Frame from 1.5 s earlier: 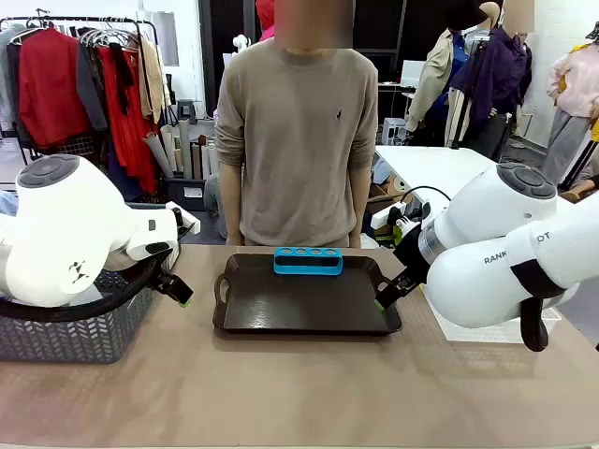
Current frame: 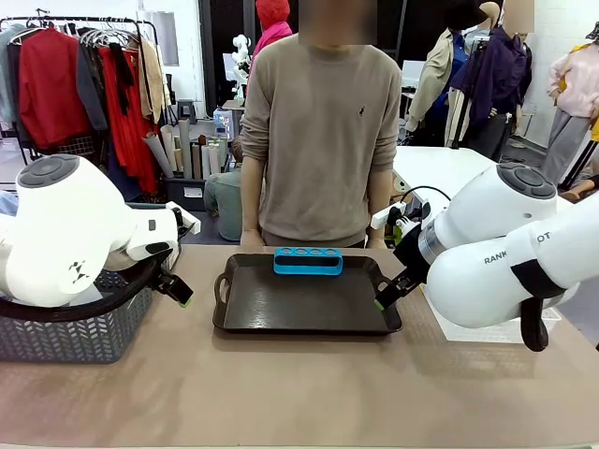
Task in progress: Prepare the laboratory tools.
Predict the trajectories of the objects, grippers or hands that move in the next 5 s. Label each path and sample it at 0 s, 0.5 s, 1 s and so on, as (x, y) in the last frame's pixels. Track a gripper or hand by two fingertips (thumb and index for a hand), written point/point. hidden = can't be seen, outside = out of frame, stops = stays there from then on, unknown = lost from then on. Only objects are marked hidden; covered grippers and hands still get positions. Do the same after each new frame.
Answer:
hand on the right: (368, 258)/(374, 270) (367, 259)/(373, 271) (366, 260)/(372, 272) (365, 261)/(371, 272) (364, 261)/(370, 272) (365, 261)/(370, 272) (366, 261)/(372, 272) (367, 261)/(373, 272) (368, 261)/(374, 272) (375, 255)/(383, 266) (401, 214)/(408, 223)
robot's left gripper: (185, 304)/(155, 284) (186, 304)/(155, 284) (210, 298)/(180, 279) (205, 247)/(178, 232) (204, 224)/(181, 209) (203, 224)/(181, 208) (170, 171)/(154, 155) (137, 126)/(122, 111) (123, 106)/(106, 88) (124, 114)/(106, 98) (124, 113)/(107, 97)
robot's right gripper: (403, 292)/(374, 310) (402, 292)/(374, 311) (389, 300)/(361, 316) (417, 273)/(394, 287) (434, 234)/(414, 243) (431, 241)/(411, 252) (467, 187)/(455, 197) (494, 144)/(488, 150) (517, 135)/(514, 140) stops

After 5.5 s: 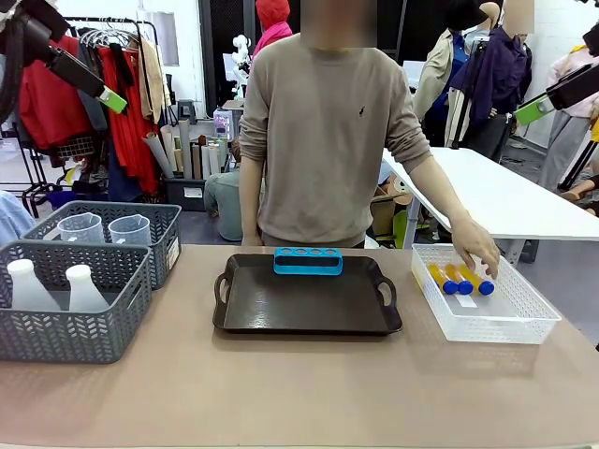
yellow test tube with blue cap: (476, 280) (480, 256) (400, 175) (336, 42) hidden hidden hidden (325, 67) (341, 186) (336, 211) (332, 237)
hand on the right: (472, 269)/(490, 277) (477, 256)/(496, 257) (399, 165)/(413, 168) (341, 29)/(342, 28) outside outside outside (328, 53)/(333, 42) (344, 171)/(345, 164) (336, 195)/(342, 190) (327, 218)/(338, 217)
robot's left gripper: (124, 113)/(107, 97) (124, 115)/(108, 99) (106, 138)/(86, 126) (103, 144)/(70, 129) (105, 146)/(72, 131) (106, 181)/(65, 169) (113, 210)/(73, 202) (131, 239)/(92, 232) (132, 240)/(94, 232) (132, 240)/(95, 234) (135, 246)/(99, 240)

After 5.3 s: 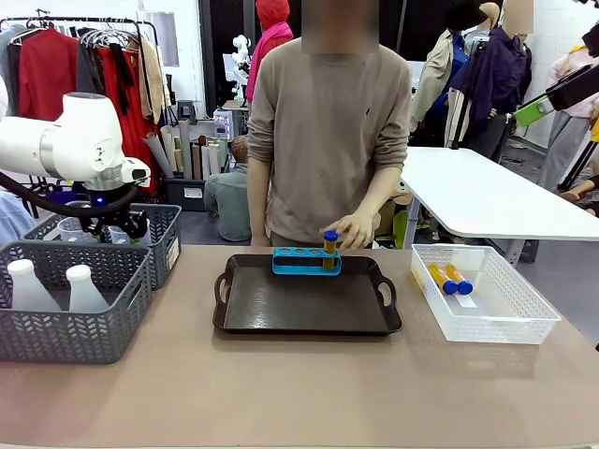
yellow test tube with blue cap: (459, 280) (459, 280) (459, 280) (459, 280) (460, 280) (467, 251) (389, 173) hidden hidden hidden hidden
clear plastic measuring cup: (131, 240) (131, 239) (130, 237) (127, 217) (124, 200) (124, 199) (142, 186) (170, 132) (195, 77) (201, 55) (211, 65)
hand on the right: (322, 232)/(336, 233) (357, 239)/(369, 242) (391, 245)/(402, 251) (433, 265)/(448, 269) (460, 281)/(478, 285) (461, 248)/(481, 247) (389, 162)/(400, 157) outside outside outside outside
robot's left gripper: (132, 248)/(103, 244) (124, 247)/(113, 246) (122, 242)/(116, 242) (119, 224)/(113, 223) (110, 202)/(104, 200) (111, 201)/(106, 200) (127, 190)/(122, 190) (148, 133)/(144, 133) (164, 79)/(163, 80) (164, 60)/(164, 61) (169, 66)/(169, 67)

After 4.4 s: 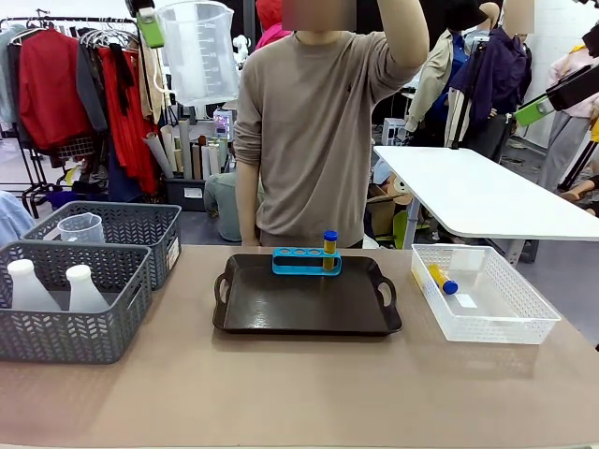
yellow test tube with blue cap: hidden hidden hidden (308, 141) (314, 209) (315, 224) (316, 239) (316, 251) stops
clear plastic measuring cup: (199, 53) (209, 63) (233, 104) (256, 148) (235, 134) (228, 145) (221, 157) (223, 172) (259, 201) (295, 231) (319, 250)
hand on the right: outside outside outside (310, 125)/(312, 114) (320, 197)/(322, 189) (344, 211)/(349, 210) (368, 226)/(376, 230) (390, 236)/(401, 244) (403, 227)/(414, 233) (416, 219)/(428, 223) (430, 246)/(444, 251)
robot's left gripper: (165, 60)/(165, 61) (167, 63)/(166, 64) (209, 112)/(208, 113) (227, 156)/(227, 156) (190, 128)/(190, 128) (130, 107)/(130, 106) (131, 109)/(131, 108) (205, 179)/(206, 177) (259, 221)/(261, 218) (266, 224)/(267, 221) (303, 244)/(303, 240)

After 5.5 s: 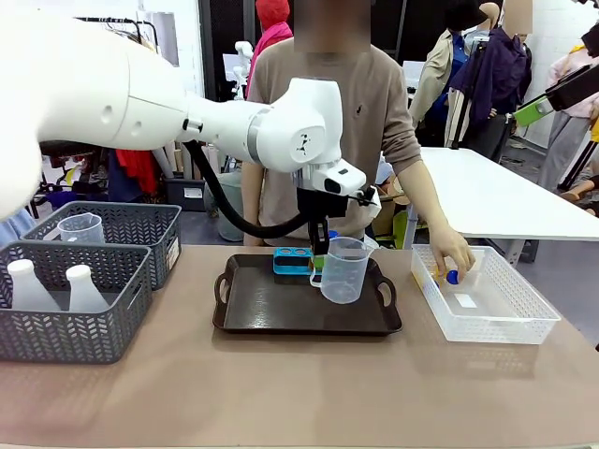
yellow test tube with blue cap: (446, 274) (439, 235) (377, 127) (323, 52) hidden hidden hidden hidden (312, 52) (304, 169) (303, 196)
hand on the right: (443, 274)/(461, 280) (434, 231)/(452, 231) (377, 116)/(388, 109) (324, 39)/(327, 27) outside outside outside outside (318, 44)/(318, 41) (305, 152)/(309, 143) (328, 179)/(333, 176)
robot's left gripper: (317, 270)/(317, 267) (322, 281)/(321, 277) (320, 281)/(319, 278) (321, 282)/(319, 276) (326, 283)/(318, 265) (331, 266)/(322, 243) (320, 241)/(312, 217) (285, 211)/(277, 188) (219, 174)/(202, 150) (137, 180)/(99, 154) (87, 202)/(36, 182)

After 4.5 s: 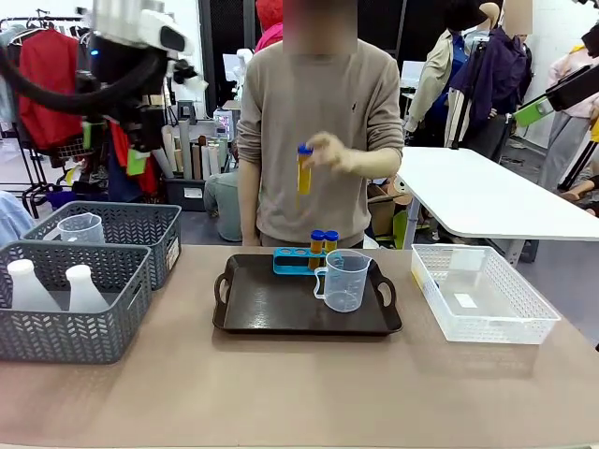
yellow test tube with blue cap: (304, 169) (303, 196) (302, 223) (301, 250) stops
yellow test tube with blue cap: (425, 283) (425, 283) (425, 283) (425, 283) (425, 283) (425, 283) (425, 283) (428, 281) (438, 267) (451, 238) (443, 214)
conical flask with white cap: (88, 303) (88, 303) (88, 303) (88, 303) (88, 303) (88, 303) (88, 303) (85, 303) (79, 308) (77, 315) (77, 315)
hand on the right: (305, 152)/(309, 143) (328, 179)/(333, 176) (351, 206)/(357, 209) (373, 233)/(381, 241) (380, 241)/(389, 247) (387, 232)/(397, 237) (407, 234)/(417, 244) (428, 270)/(441, 283) (435, 262)/(453, 271) (445, 233)/(465, 236) (438, 208)/(457, 209)
robot's left gripper: (137, 180)/(99, 154) (87, 202)/(36, 182) (75, 234)/(21, 221) (77, 230)/(22, 217) (88, 251)/(36, 248) (92, 279)/(41, 277) (102, 290)/(55, 288) (96, 283)/(72, 282) (84, 286)/(80, 285) (85, 281)/(76, 281) (91, 277)/(57, 275)

